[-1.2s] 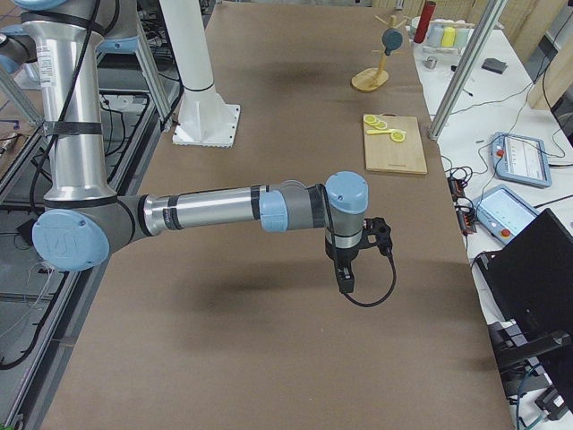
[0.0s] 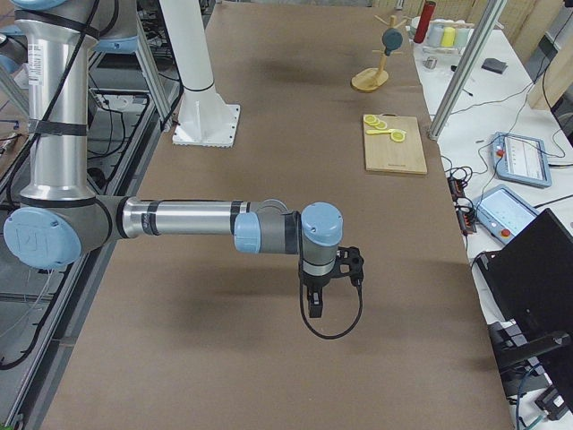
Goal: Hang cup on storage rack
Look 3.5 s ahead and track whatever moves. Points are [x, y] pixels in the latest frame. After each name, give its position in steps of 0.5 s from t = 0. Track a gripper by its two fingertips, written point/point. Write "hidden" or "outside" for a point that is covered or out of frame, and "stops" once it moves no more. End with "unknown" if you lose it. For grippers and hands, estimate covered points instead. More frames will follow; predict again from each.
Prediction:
robot's left gripper: outside outside outside outside/[311, 1] stops
robot's right gripper: [311, 281]/[313, 313] [300, 287]/[299, 320] stops

